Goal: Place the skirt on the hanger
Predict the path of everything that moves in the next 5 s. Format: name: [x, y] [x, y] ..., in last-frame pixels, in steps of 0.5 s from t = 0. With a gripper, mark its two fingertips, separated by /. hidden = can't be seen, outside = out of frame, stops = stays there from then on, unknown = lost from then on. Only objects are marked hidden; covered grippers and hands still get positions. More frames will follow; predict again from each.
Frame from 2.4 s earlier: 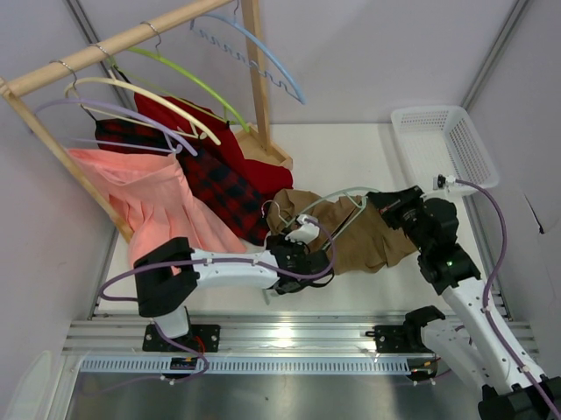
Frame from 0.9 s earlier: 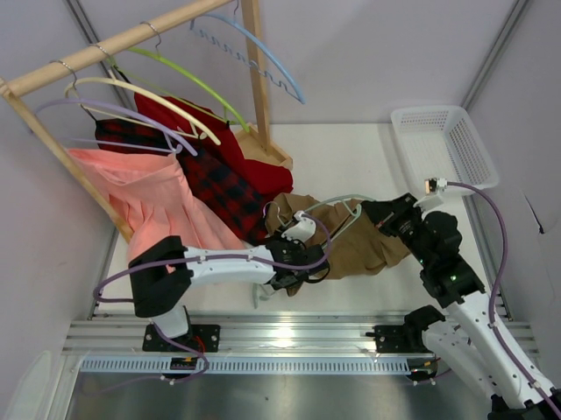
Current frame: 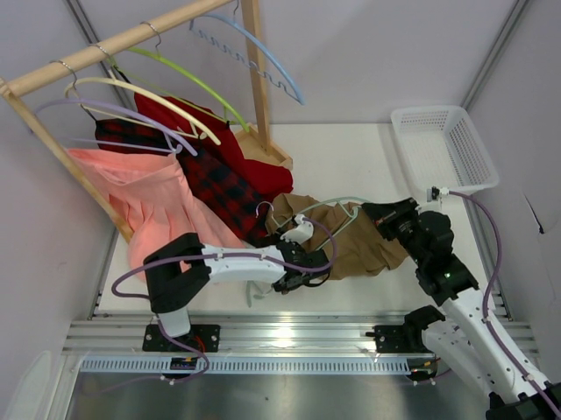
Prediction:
mint green hanger: [302, 235] [302, 234] [303, 236] [305, 237] [312, 243] stops
robot's left gripper: [258, 240]/[259, 241] [258, 240]/[259, 241] [261, 239]/[263, 239] [262, 241]/[263, 242] [275, 245]/[276, 246] [278, 248]/[279, 249] [271, 247]/[272, 248] [272, 251]/[272, 252] [276, 252]/[277, 252] stops
robot's right gripper: [365, 203]/[365, 203] [360, 200]/[360, 200] [352, 203]/[352, 203] [373, 209]/[373, 209] [368, 203]/[368, 203] [380, 214]/[380, 214] [386, 230]/[386, 230] [377, 224]/[377, 224] [376, 217]/[376, 217] [381, 218]/[381, 218] [381, 218]/[381, 218]

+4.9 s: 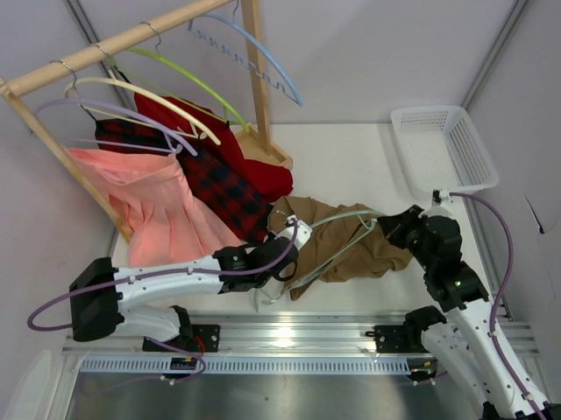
brown skirt: [338, 241] [339, 241] [338, 243] [340, 244] [340, 246] [345, 242] [351, 237] [348, 243] [346, 250] [346, 252] [344, 254]
mint green hanger: [312, 247] [309, 246] [309, 247] [309, 245] [308, 235] [317, 209] [327, 182] [320, 188] [314, 199] [321, 197] [320, 202]
robot's left gripper: [278, 252]/[278, 253] [274, 251]/[275, 252] [273, 249]/[274, 250] [273, 248]/[274, 248] [271, 241]/[272, 242] [276, 206]/[277, 206] [283, 162]/[284, 163] [285, 164]/[285, 164] [285, 168]/[286, 169] [291, 166]/[291, 167] [297, 166]/[298, 167]
robot's right gripper: [381, 218]/[381, 218] [376, 214]/[376, 214] [370, 221]/[370, 221] [382, 217]/[382, 217] [371, 226]/[371, 226] [373, 215]/[391, 224] [366, 204]/[384, 196] [370, 214]/[389, 182] [349, 188]/[366, 164] [348, 199]/[362, 173] [349, 204]/[354, 195]

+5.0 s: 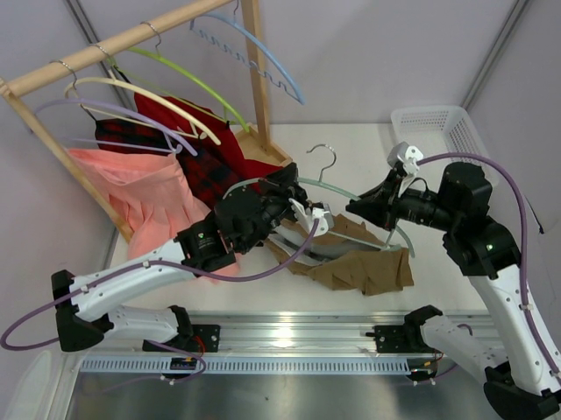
brown skirt: [344, 255] [339, 244] [333, 234] [325, 211] [313, 179] [299, 164] [284, 164] [269, 155] [260, 146] [253, 143] [247, 138]
mint green hanger: [320, 203] [328, 184] [337, 165] [331, 138] [315, 97] [289, 75] [256, 74] [238, 64] [227, 55] [212, 52] [199, 48]
robot's left gripper: [297, 166]/[297, 167] [286, 138]/[305, 167] [194, 123]/[240, 143] [191, 161]/[230, 176] [170, 186]/[206, 195] [162, 202]/[196, 207] [159, 208]/[192, 216] [185, 200]/[218, 213] [180, 200]/[213, 214] [177, 209]/[208, 224] [173, 211]/[204, 226]
robot's right gripper: [350, 202]/[350, 201] [361, 197]/[363, 195] [369, 183]/[372, 181] [359, 137]/[362, 135] [338, 101]/[341, 99] [309, 61]/[311, 58] [258, 80]/[260, 77] [257, 68]/[259, 66] [245, 66]/[248, 64] [226, 70]/[228, 68] [219, 66]/[222, 64]

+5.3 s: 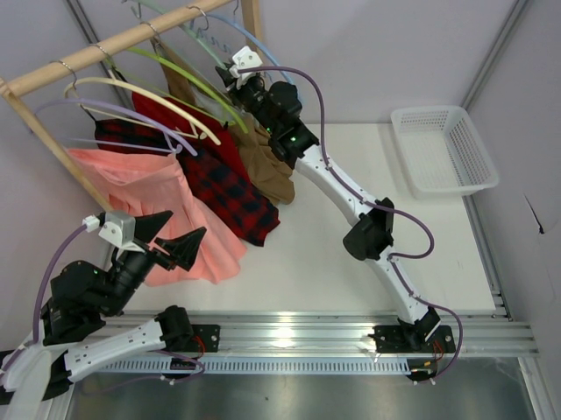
brown skirt: [243, 134] [242, 135] [251, 140] [261, 154] [269, 157] stops
mint green hanger: [195, 45] [194, 49] [207, 54] [233, 76] [240, 72] [236, 74] [233, 75] [231, 73] [225, 69] stops
robot's left gripper: [172, 211]/[204, 226] [172, 210]/[204, 225] [168, 165]/[201, 181] [207, 105]/[241, 99] [227, 74]/[247, 56] [247, 70]/[261, 52] [248, 63]/[254, 52] [252, 55]/[252, 53] [241, 53]/[242, 52] stops
robot's right gripper: [216, 68]/[219, 66] [215, 72]/[218, 70] [229, 68]/[231, 65] [255, 82]/[258, 80] [262, 79]/[265, 77] [255, 83]/[258, 81] [250, 86]/[253, 83] [251, 80]/[259, 74] [254, 81]/[267, 70] [263, 88]/[274, 79] [272, 98]/[292, 82]

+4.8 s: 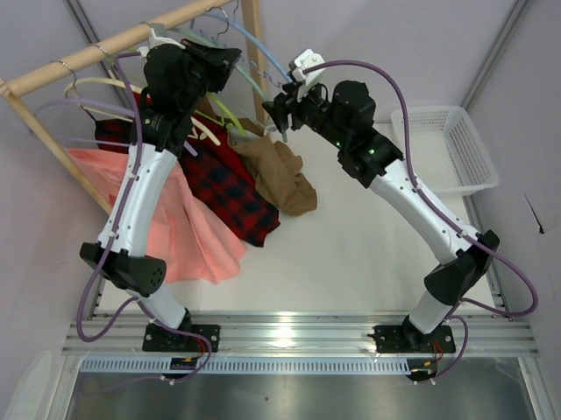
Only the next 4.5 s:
mint green hanger: [224, 69] [224, 69] [222, 67] [220, 64] [218, 59] [217, 59] [217, 59] [216, 61] [210, 66] [211, 66]
robot's left gripper: [238, 53]/[238, 51] [238, 51]/[238, 50] [238, 51]/[238, 49] [235, 53]/[239, 45] [241, 55]/[243, 51] [240, 51]/[241, 49] [236, 50]/[237, 48] [238, 52]/[239, 50] [233, 63]/[233, 61] [221, 66]/[236, 45]
robot's right gripper: [264, 103]/[283, 86] [267, 104]/[285, 87] [267, 106]/[267, 106] [259, 103]/[261, 101] [252, 89]/[254, 87] [242, 86]/[254, 77] [263, 91]/[289, 73] [275, 98]/[300, 81] [276, 100]/[301, 83] [283, 101]/[314, 83]

